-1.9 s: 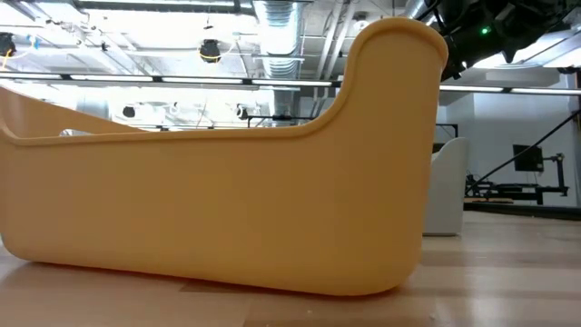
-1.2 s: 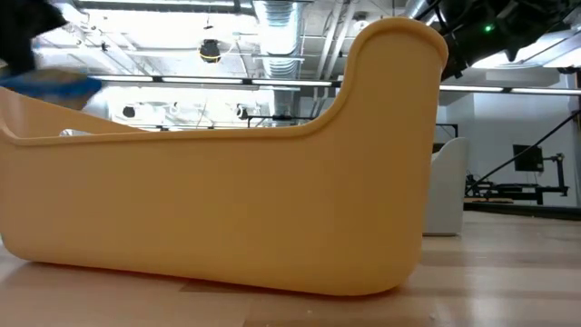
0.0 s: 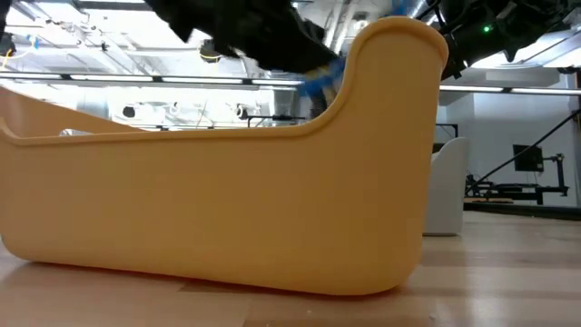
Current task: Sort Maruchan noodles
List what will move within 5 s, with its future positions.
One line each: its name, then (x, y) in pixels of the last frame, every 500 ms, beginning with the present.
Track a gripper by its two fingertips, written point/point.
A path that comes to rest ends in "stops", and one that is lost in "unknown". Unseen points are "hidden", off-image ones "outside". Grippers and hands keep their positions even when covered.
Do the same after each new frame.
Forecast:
blue and yellow ramen packet: (359, 65) (397, 67) (436, 130) stops
robot's left gripper: (339, 62)/(339, 62) (382, 84)/(382, 84) (383, 82)/(380, 84) (295, 36)/(286, 28) (200, 34)/(191, 26) (175, 17)/(165, 7) (176, 36)/(166, 27) (176, 36)/(166, 28) (176, 36)/(166, 28) (176, 32)/(166, 27) (178, 30)/(169, 24)
robot's right gripper: (359, 93)/(371, 103) (359, 93)/(371, 102) (359, 92)/(371, 102) (359, 92)/(370, 101) (358, 91)/(370, 101) (356, 81)/(366, 92) (356, 82)/(366, 92) (352, 44)/(355, 61) (441, 43)/(438, 69) (522, 73)/(529, 99) outside

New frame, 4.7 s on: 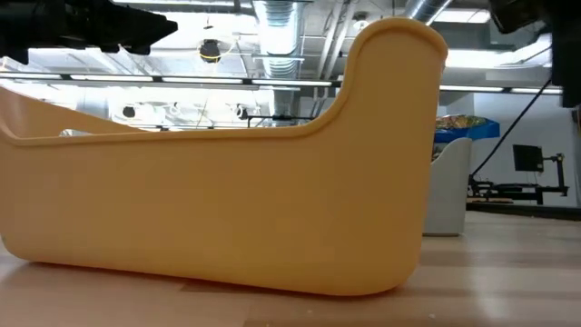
red and white noodle packet: hidden hidden hidden hidden hidden (430, 41) (328, 71) (316, 63) (317, 60) (318, 115) hidden
robot's right gripper: (560, 85)/(571, 107) outside outside outside outside (389, 32)/(389, 32) (306, 44)/(306, 44) (311, 39)/(311, 39) (306, 61)/(306, 61) (312, 96)/(311, 96) (310, 142)/(310, 142)

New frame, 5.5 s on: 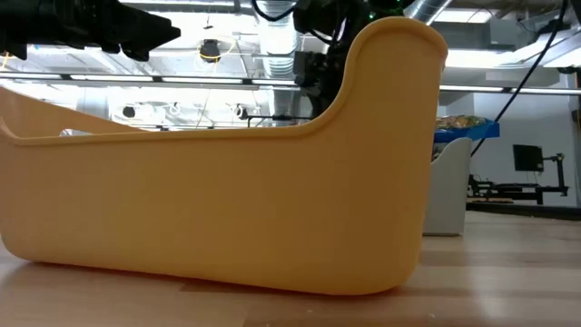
blue and yellow ramen packet: hidden hidden hidden hidden hidden hidden hidden hidden hidden (282, 62) (224, 86)
robot's right gripper: (315, 143)/(312, 141) (305, 133)/(299, 126) (352, 120)/(344, 116) (466, 51)/(455, 66) outside outside outside outside outside outside outside

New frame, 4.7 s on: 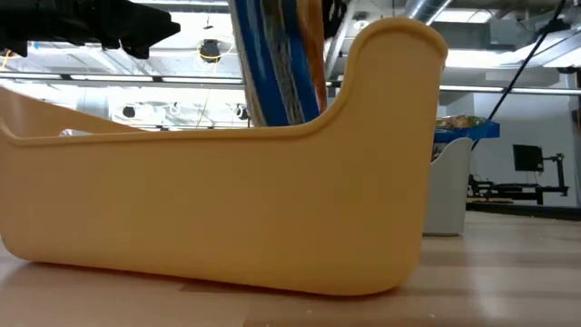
yellow plastic bin: (218, 173) (229, 181) (236, 186) (236, 186) (236, 186) (236, 186) (236, 186) (236, 186) (236, 186) (278, 188) (289, 189)
blue and yellow ramen packet: (436, 130) (436, 130) (436, 130) (436, 130) (436, 130) (432, 128) (413, 116) (341, 52) (293, 70) (315, 103) (322, 112)
blue and yellow ramen packet: (282, 62) (185, 102) (127, 125) (127, 125) (127, 125) (127, 125) (127, 125) (127, 125) (127, 125) (172, 124) (185, 126)
robot's right gripper: outside outside/(242, 9) (337, 47)/(343, 67) (421, 112)/(434, 117) (412, 128)/(428, 139) (409, 139)/(425, 150) (404, 115)/(404, 115) outside outside (303, 29)/(304, 30) (310, 13)/(317, 53)

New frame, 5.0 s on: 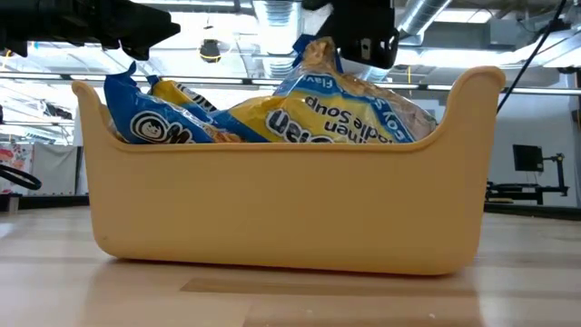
robot's left gripper: (179, 27)/(171, 18) (178, 38)/(169, 29) (149, 47)/(149, 47) (145, 69)/(145, 69) (148, 65)/(148, 65) (148, 78)/(148, 78) (147, 85)/(147, 85) (147, 84)/(147, 84) (147, 84)/(147, 84) (138, 76)/(138, 76) (138, 76)/(138, 76)
robot's right gripper: (310, 13)/(317, 53) (385, 66)/(382, 79) (399, 68)/(399, 69) (405, 83)/(405, 84) (422, 77)/(422, 77) (448, 71)/(448, 72) (450, 100)/(449, 101) (453, 99)/(452, 101) (458, 73)/(456, 76) (458, 79)/(456, 81) (458, 79)/(456, 82)

